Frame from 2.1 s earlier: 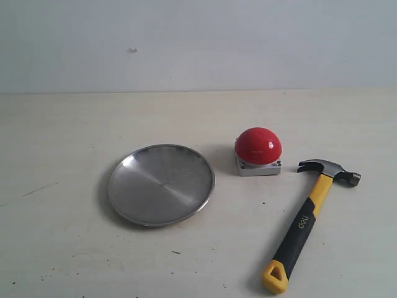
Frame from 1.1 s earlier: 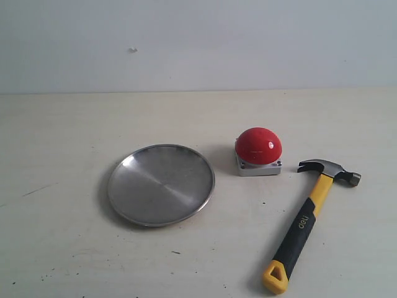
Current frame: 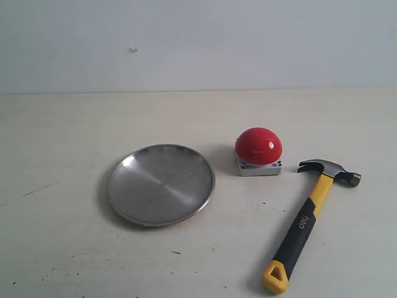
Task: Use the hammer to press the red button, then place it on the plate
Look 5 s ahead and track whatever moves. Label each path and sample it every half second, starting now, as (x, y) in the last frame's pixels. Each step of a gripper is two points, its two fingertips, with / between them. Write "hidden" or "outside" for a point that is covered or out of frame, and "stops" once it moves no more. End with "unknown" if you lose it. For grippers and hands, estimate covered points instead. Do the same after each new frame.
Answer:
yellow and black claw hammer: (306, 220) (306, 220) (306, 220) (306, 220) (306, 220) (306, 220) (306, 220) (306, 220) (308, 221) (312, 224) (317, 228)
robot's right gripper: outside (328, 116)/(328, 116) (294, 115)/(294, 115) (320, 224)/(321, 224) (323, 192)/(344, 205) (297, 195)/(329, 218) (293, 196)/(327, 222) (297, 200)/(328, 223) (299, 200)/(326, 220) (305, 210)/(325, 219) (304, 213)/(325, 219)

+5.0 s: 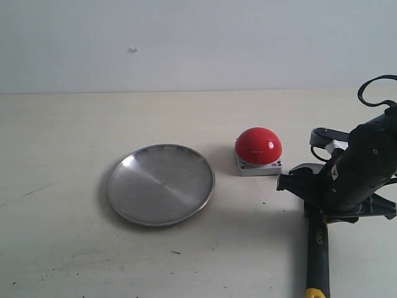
yellow and black claw hammer: (317, 228) (325, 228) (325, 228) (324, 229) (321, 222) (322, 218) (324, 218) (322, 219) stops
robot's left gripper: outside outside outside outside outside (49, 123)/(50, 123) (41, 251)/(41, 251) (206, 184)/(206, 184) (252, 239)/(262, 221) (280, 244)/(295, 221) (282, 233)/(296, 213)
robot's right gripper: (304, 213)/(325, 219) (309, 204)/(330, 209) (309, 205)/(331, 210) (307, 205)/(329, 211) (304, 206)/(324, 211) (301, 197)/(322, 202) (301, 198)/(322, 202) (299, 199)/(320, 203) (296, 199)/(317, 204) stops

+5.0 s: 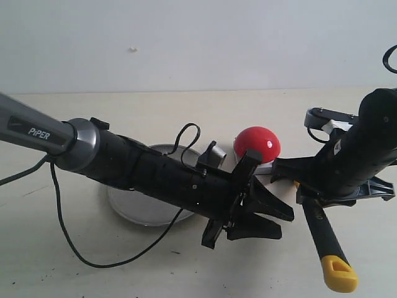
yellow and black claw hammer: (319, 219) (318, 220) (316, 221) (313, 222) (313, 223) (314, 223) (314, 224) (313, 225) (319, 225) (327, 228) (334, 226)
robot's left gripper: (282, 233)/(296, 213) (304, 245)/(322, 221) (312, 260)/(337, 230) (319, 273)/(345, 244) (317, 269)/(344, 241) (330, 268)/(349, 249) (332, 267)/(346, 251) (332, 269)/(347, 254) (334, 270)/(348, 256) (334, 269)/(347, 257) (335, 265)/(348, 253)
robot's right gripper: (296, 199)/(317, 204) (295, 199)/(316, 204) (292, 200)/(313, 206) (291, 200)/(311, 207) (290, 200)/(310, 207) (291, 202)/(311, 208) (290, 203)/(311, 209) (290, 203)/(311, 209) (279, 193)/(321, 205) (292, 159)/(336, 170) (328, 121)/(363, 126)

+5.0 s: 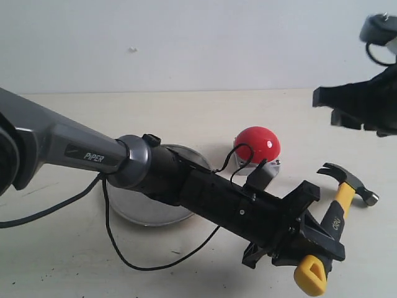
yellow and black claw hammer: (334, 226) (337, 214) (307, 173) (251, 136) (222, 105) (220, 100) (227, 121) (227, 138) (230, 113) (219, 88) (191, 88)
red dome button on grey base: (257, 151) (257, 151) (257, 151) (257, 151) (257, 151) (257, 151) (257, 151) (257, 151) (257, 151) (260, 150) (266, 149)
robot's left gripper: (335, 265)/(348, 253) (334, 251)/(349, 241) (288, 206)/(305, 203) (233, 149)/(248, 145) (200, 112)/(216, 112) (197, 147)/(214, 153) (203, 157)/(220, 164) (205, 153)/(222, 161) (204, 158)/(220, 166) (190, 199)/(205, 206) (197, 74)/(216, 74)
robot's right gripper: (328, 121)/(363, 126) outside outside stops

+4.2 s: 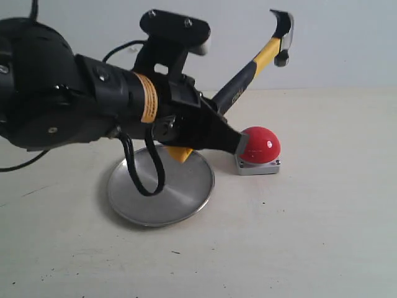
yellow and black claw hammer: (234, 88) (206, 88) (177, 88) (146, 90) (119, 102) (123, 114) (129, 114) (139, 140) (145, 155) (148, 166) (152, 172)
red dome button on grey base: (257, 151) (263, 149) (269, 148) (273, 147) stops
robot's left gripper: (207, 117)/(225, 124) (207, 146)/(224, 152) (172, 106)/(188, 101) (146, 127)/(152, 116) (122, 126)/(121, 110) (137, 156)/(136, 140) (140, 138)/(137, 121) (157, 165)/(158, 150) (155, 187)/(157, 172) (160, 193)/(162, 178) (160, 200)/(164, 185)

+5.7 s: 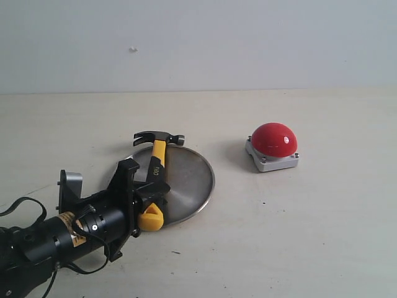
yellow and black claw hammer: (156, 175) (156, 174) (159, 169) (167, 170) (175, 172) stops
robot's left gripper: (166, 198)/(169, 184) (167, 198)/(170, 183) (171, 197)/(174, 175) (184, 219)/(188, 195) (194, 238)/(200, 214) (207, 225)/(211, 201) (205, 202)/(206, 201) (194, 165)/(194, 165) (142, 86)/(142, 86) (68, 97)/(68, 96) (48, 101)/(48, 101)
robot's right gripper: outside outside outside outside outside outside outside outside (340, 220)/(341, 220) (303, 180)/(305, 181) (275, 179)/(275, 179)

